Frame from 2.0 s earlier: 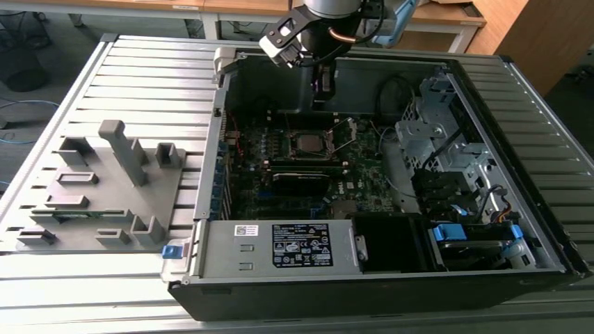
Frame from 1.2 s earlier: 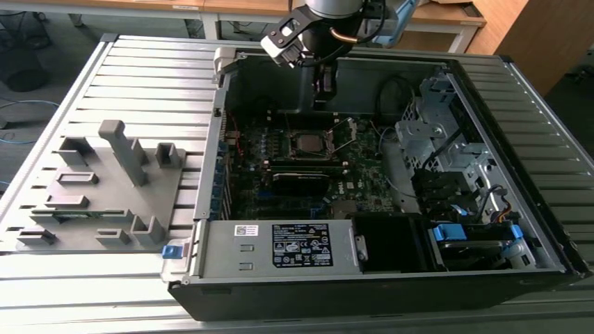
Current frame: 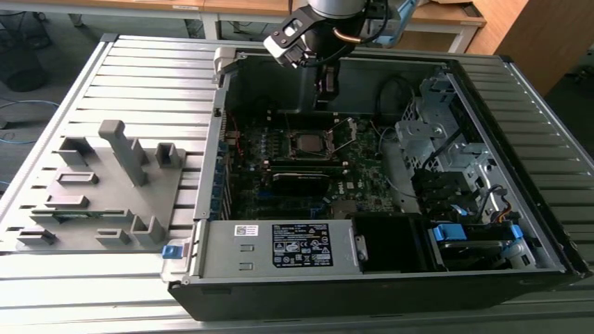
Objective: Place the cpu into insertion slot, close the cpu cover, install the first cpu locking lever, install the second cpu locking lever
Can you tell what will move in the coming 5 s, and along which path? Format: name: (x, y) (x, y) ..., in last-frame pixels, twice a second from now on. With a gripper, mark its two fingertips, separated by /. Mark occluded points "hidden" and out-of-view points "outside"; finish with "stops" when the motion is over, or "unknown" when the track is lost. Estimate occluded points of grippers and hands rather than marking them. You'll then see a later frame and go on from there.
gripper: (322, 110)/(322, 110) (324, 110)/(323, 110) (327, 110)/(327, 110) (331, 110)/(331, 109) (331, 110)/(331, 109) (335, 110)/(335, 109) (340, 109)/(340, 109) (344, 109)/(344, 109) (347, 109)/(347, 109) (348, 109)/(348, 109) (354, 109)/(353, 109)

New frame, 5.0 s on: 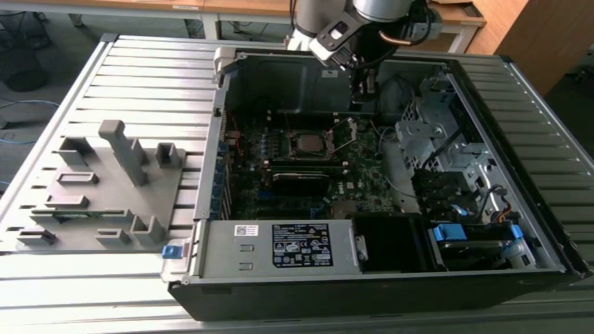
gripper: (354, 109)/(353, 109) (360, 109)/(360, 109) (364, 109)/(364, 109) (366, 109)/(366, 109) (366, 111)/(366, 111) (366, 112)/(366, 111) (365, 113)/(365, 113) (365, 114)/(365, 114) (366, 116)/(366, 115) stops

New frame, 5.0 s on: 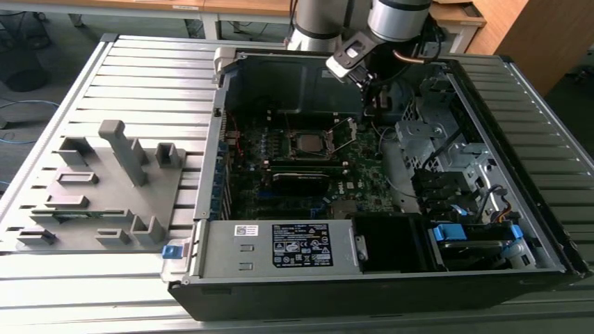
gripper: (365, 120)/(365, 120) (365, 122)/(365, 122) (365, 124)/(364, 124) (364, 125)/(364, 125) (364, 126)/(364, 126) (364, 127)/(364, 127) (364, 128)/(364, 127) (363, 128)/(363, 127) (358, 128)/(358, 128) (351, 128)/(351, 128) (344, 128)/(343, 128)

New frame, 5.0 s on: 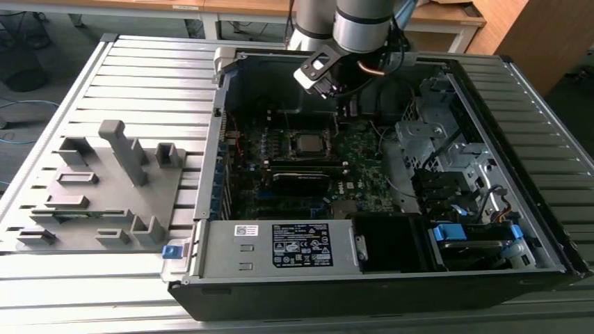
metal CPU socket cover: (331, 131) (319, 137) (312, 141) stops
gripper: (344, 128)/(343, 128) (338, 128)/(338, 128) (338, 128)/(338, 128) (337, 128)/(337, 128) (335, 128)/(335, 128) (335, 128)/(335, 128) (334, 128)/(334, 128) (333, 129)/(333, 128) (332, 129)/(332, 128) (330, 129)/(330, 129) (328, 131)/(328, 131)

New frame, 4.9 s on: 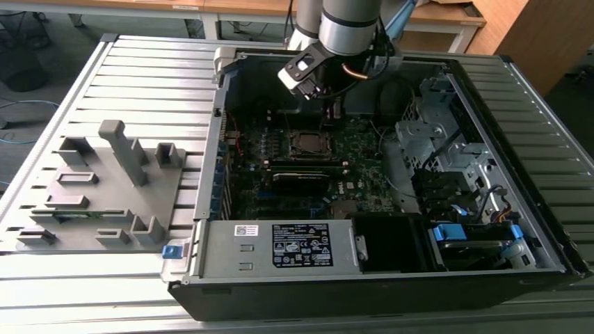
gripper: (328, 130)/(328, 130) (326, 133)/(326, 132) (320, 133)/(320, 133) (319, 134)/(319, 133) stops

